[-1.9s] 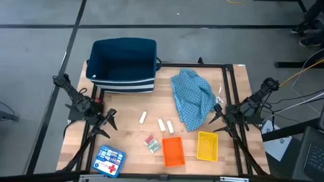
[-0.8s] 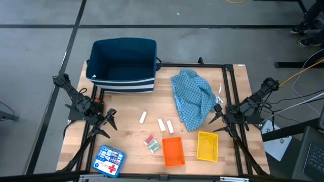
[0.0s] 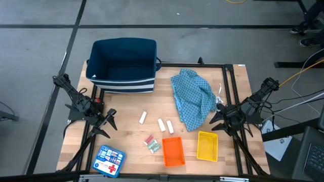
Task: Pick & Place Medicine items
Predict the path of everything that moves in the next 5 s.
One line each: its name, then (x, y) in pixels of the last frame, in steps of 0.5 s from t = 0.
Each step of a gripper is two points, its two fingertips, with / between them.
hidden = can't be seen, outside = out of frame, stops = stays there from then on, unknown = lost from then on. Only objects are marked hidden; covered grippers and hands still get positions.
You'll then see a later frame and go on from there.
robot's left gripper: (117, 132)/(110, 139) (116, 132)/(110, 139) (119, 124)/(113, 133) (123, 94)/(125, 102) (122, 92)/(124, 99) (121, 90)/(124, 96) (127, 107)/(126, 115) (139, 116)/(138, 125) (148, 127)/(149, 135) (147, 135)/(150, 143) (146, 135)/(150, 141)
robot's right gripper: (212, 130)/(210, 124) (215, 131)/(211, 122) (216, 130)/(212, 121) (223, 136)/(217, 128) (212, 120)/(209, 112) (210, 115)/(209, 106) stops

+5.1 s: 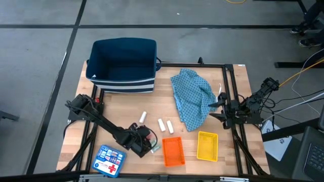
pink medicine packet: (149, 140) hidden (163, 139) (169, 142) (172, 145) stops
robot's left gripper: (146, 135)/(149, 141) (146, 134)/(148, 137) (164, 139)/(164, 143) (173, 144)/(172, 148) (174, 143)/(172, 151) (157, 132)/(159, 140) (152, 137)/(155, 144) (153, 139)/(156, 145) (152, 140)/(154, 144) (151, 138)/(154, 145) (153, 139)/(153, 148)

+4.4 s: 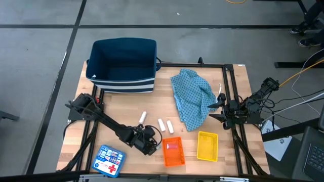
robot's left gripper: (152, 139)/(154, 145) (152, 138)/(153, 147) (157, 141)/(158, 149) (155, 143)/(158, 150) (155, 145)/(157, 153) (150, 137)/(155, 144) (147, 141)/(153, 145) (147, 141)/(153, 143) (151, 136)/(154, 138) (176, 132)/(178, 136) (180, 139)/(182, 144)

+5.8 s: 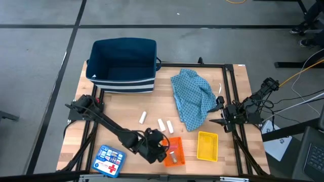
green medicine packet: hidden (155, 148) (155, 148) hidden hidden (163, 147) (171, 146) (173, 149) stops
robot's left gripper: (165, 139)/(169, 145) (158, 143)/(162, 150) (154, 144)/(158, 151) (152, 145)/(156, 151) (153, 146)/(155, 149) (159, 142)/(160, 145) (172, 143)/(173, 146) (174, 139)/(176, 146) (170, 131)/(171, 139) (147, 121)/(148, 129) (134, 119)/(135, 126)
robot's right gripper: (209, 120)/(207, 112) (209, 121)/(207, 113) (209, 121)/(207, 113) (209, 121)/(207, 113) (209, 121)/(207, 113) (209, 121)/(207, 113) (209, 121)/(207, 113) (211, 120)/(208, 113) (201, 114)/(201, 106) (178, 102)/(178, 95) (164, 101)/(166, 95)

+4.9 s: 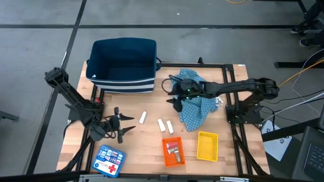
robot's left gripper: (135, 119)/(136, 127) (131, 124)/(132, 131) (129, 127)/(128, 135) stops
robot's right gripper: (166, 101)/(167, 95) (166, 100)/(170, 95) (168, 103)/(173, 99) (168, 105)/(173, 102) (168, 106)/(173, 102) (168, 112)/(173, 109) (168, 122)/(173, 119) (167, 127)/(171, 124) (166, 125)/(167, 124) (170, 122)/(172, 121) (197, 136)/(199, 134)

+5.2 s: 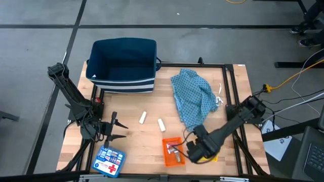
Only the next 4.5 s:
robot's right gripper: (202, 141)/(205, 140) (207, 142)/(211, 141) (204, 142)/(211, 139) (196, 139)/(203, 137) (177, 130)/(183, 126) (160, 123)/(164, 118) (159, 126)/(163, 121) (159, 127)/(163, 122) stops

